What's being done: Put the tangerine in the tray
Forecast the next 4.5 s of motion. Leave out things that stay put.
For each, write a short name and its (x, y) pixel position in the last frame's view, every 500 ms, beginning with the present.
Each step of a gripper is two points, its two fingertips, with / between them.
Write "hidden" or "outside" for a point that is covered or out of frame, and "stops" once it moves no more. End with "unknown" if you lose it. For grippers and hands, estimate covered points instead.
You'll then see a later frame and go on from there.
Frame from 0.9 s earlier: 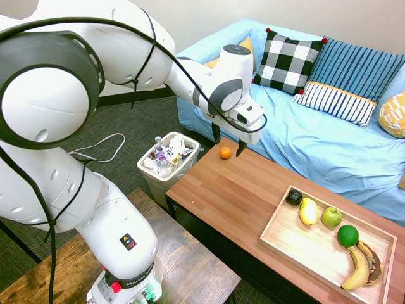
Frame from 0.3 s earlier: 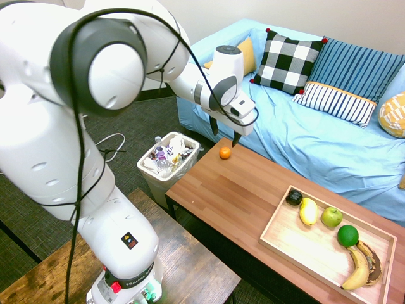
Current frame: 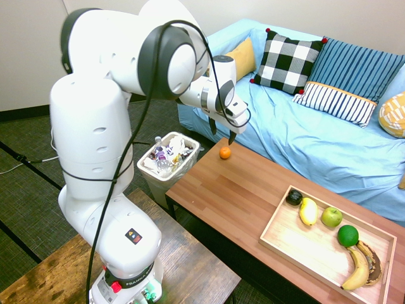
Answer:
orange tangerine: (225, 153) (225, 153) (225, 153) (226, 153) (240, 151) (254, 150) (287, 167) (310, 206) (312, 240) (308, 244)
gripper: (230, 143)/(216, 133) (232, 148)/(220, 139) (233, 154)/(222, 146) (232, 159)/(221, 150) (229, 157)/(221, 151) (243, 150)/(237, 146) (288, 169)/(282, 162) (317, 217)/(311, 208) (313, 249)/(308, 238) (310, 250)/(305, 240)

